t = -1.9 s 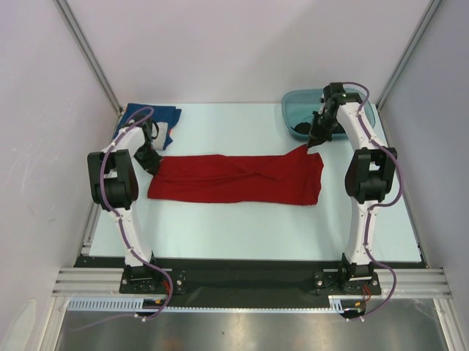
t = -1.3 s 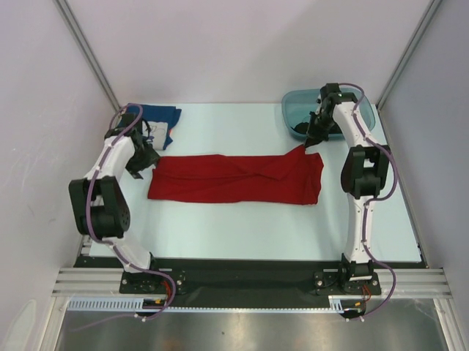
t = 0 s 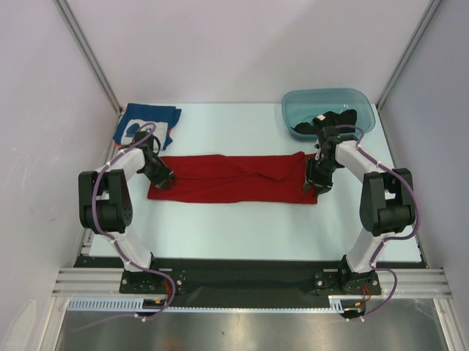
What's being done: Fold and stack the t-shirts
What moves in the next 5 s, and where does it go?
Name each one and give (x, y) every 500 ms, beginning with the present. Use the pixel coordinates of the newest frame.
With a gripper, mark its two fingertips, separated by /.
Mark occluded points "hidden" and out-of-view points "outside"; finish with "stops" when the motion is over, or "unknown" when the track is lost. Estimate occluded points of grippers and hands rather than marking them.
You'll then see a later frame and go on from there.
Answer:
robot's left gripper: (171, 187)/(175, 184) (171, 191)/(172, 189) (169, 193)/(169, 192) (161, 197)/(164, 195) (147, 179)/(154, 173) (149, 179)/(156, 173) (150, 179)/(157, 174) (160, 180)/(164, 176) (172, 175)/(174, 173) (151, 184)/(163, 177) (163, 164)/(179, 160)
robot's right gripper: (304, 193)/(314, 195) (311, 194)/(315, 195) (326, 201)/(326, 201) (321, 194)/(336, 195) (269, 182)/(281, 184) (276, 187)/(282, 187) (250, 141)/(271, 141) (281, 174)/(301, 175) (304, 206)/(316, 209) (301, 182)/(322, 188) (288, 163)/(310, 170)

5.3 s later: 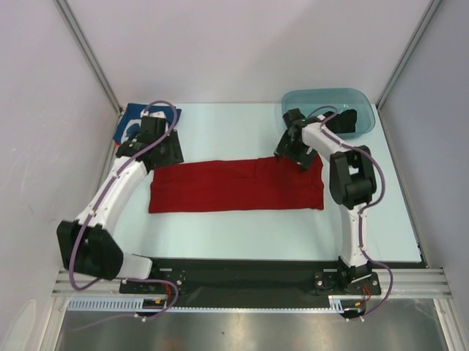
red t-shirt: (240, 185) (229, 181) (228, 178) (226, 175) (226, 174) (227, 176) (239, 193) (251, 204) (254, 207) (252, 206) (245, 197)
robot's left gripper: (163, 162)/(180, 159) (146, 175)/(164, 170) (142, 177)/(161, 171) (124, 174)/(140, 163) (120, 197)/(135, 186) (124, 203)/(139, 193) (147, 195)/(164, 188) (187, 192)/(202, 189) (186, 187)/(202, 183) (181, 189)/(198, 186) (169, 192)/(187, 187)
robot's right gripper: (281, 162)/(300, 171) (253, 154)/(273, 157) (233, 148)/(254, 146) (189, 164)/(205, 156) (177, 197)/(190, 187) (188, 211)/(202, 201) (234, 242)/(249, 229) (262, 206)/(287, 202) (249, 147)/(271, 148) (240, 149)/(260, 149) (214, 135)/(232, 135)

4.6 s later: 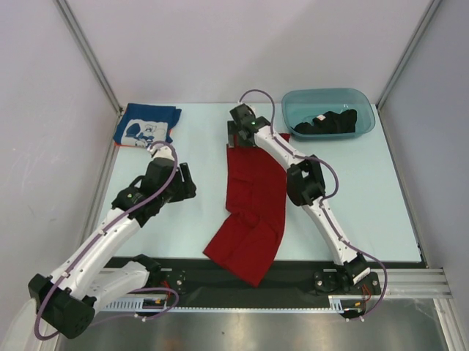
red t-shirt: (251, 206) (243, 194) (243, 194) (243, 194) (243, 194) (240, 187) stops
robot's left gripper: (176, 190)/(194, 186) (171, 197)/(188, 192) (175, 190)/(192, 185) (176, 190)/(192, 184) (177, 200)/(192, 193) (182, 211)/(197, 204) (201, 229)/(216, 222) (211, 247)/(223, 239) (213, 258)/(222, 252) (213, 261)/(220, 255) (218, 258)/(219, 257)
robot's right gripper: (234, 147)/(253, 146) (214, 128)/(232, 129) (217, 107)/(241, 105) (220, 151)/(243, 146) (225, 162)/(246, 157) (223, 147)/(243, 145) (234, 126)/(256, 129) (271, 210)/(291, 210) (276, 241)/(290, 243) (275, 244)/(286, 246) (272, 246)/(281, 248)

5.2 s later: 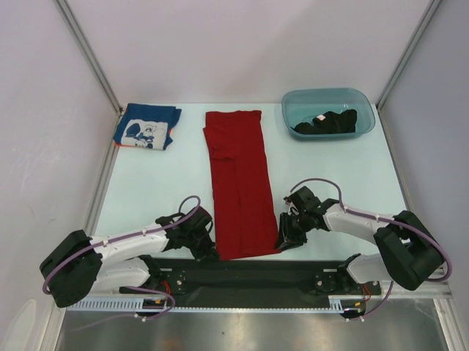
red t-shirt: (240, 184) (241, 186) (241, 188) (241, 191) (240, 180) (239, 168) (239, 161) stops
robot's left gripper: (219, 257)/(219, 257) (218, 258)/(218, 258) (216, 258)/(216, 258) (210, 262)/(210, 262) (206, 205)/(206, 205) (215, 176)/(215, 176) (213, 172)/(213, 172) (200, 165)/(212, 160) (230, 173)/(232, 173) (237, 177)/(239, 176) (217, 151)/(224, 148)
robot's right gripper: (275, 248)/(280, 249) (280, 252)/(280, 252) (281, 254)/(281, 254) (281, 255)/(281, 255) (266, 196)/(266, 196) (266, 175)/(266, 175) (265, 167)/(265, 167) (263, 148)/(275, 153) (258, 170)/(259, 171) (246, 167)/(247, 168) (256, 141)/(259, 143)

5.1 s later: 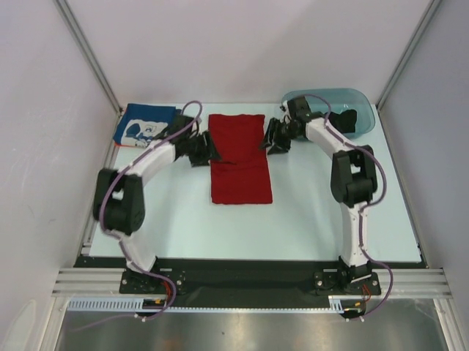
robot's left gripper: (210, 164)/(222, 159) (206, 195)/(218, 191) (213, 194)/(222, 191) (211, 198)/(220, 195) (216, 201)/(216, 201) (209, 200)/(215, 198) (203, 202)/(217, 199) (214, 199)/(226, 197) (219, 197)/(230, 194) (221, 201)/(231, 199) (219, 213)/(228, 210)
robot's right gripper: (259, 150)/(268, 154) (268, 193)/(279, 196) (266, 193)/(273, 196) (266, 201)/(271, 203) (269, 203)/(269, 203) (274, 205)/(274, 205) stops

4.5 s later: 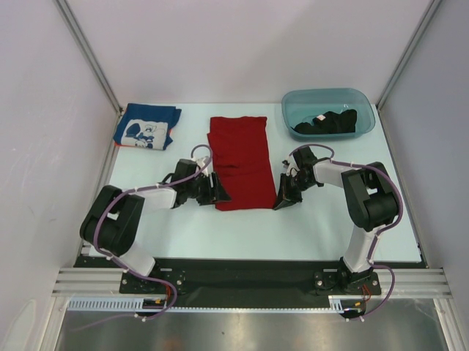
red t-shirt: (241, 163) (241, 163) (241, 163) (241, 163) (241, 163) (241, 163) (241, 163) (241, 163) (241, 163) (243, 171) (244, 191)
robot's left gripper: (220, 202)/(231, 199) (218, 214)/(227, 211) (214, 203)/(227, 198) (216, 198)/(228, 192) (220, 197)/(230, 190) (218, 209)/(228, 202) (213, 211)/(223, 204) (214, 212)/(223, 205) (219, 212)/(222, 209) (218, 213)/(218, 213) (213, 242)/(213, 242)
robot's right gripper: (274, 208)/(274, 208) (274, 208)/(274, 208) (274, 208)/(274, 208) (274, 208)/(274, 208) (274, 208)/(274, 208) (274, 208)/(274, 208) (273, 208)/(273, 208) (271, 204)/(278, 207) (273, 207)/(273, 207) (275, 211)/(275, 211) (278, 239)/(278, 239)

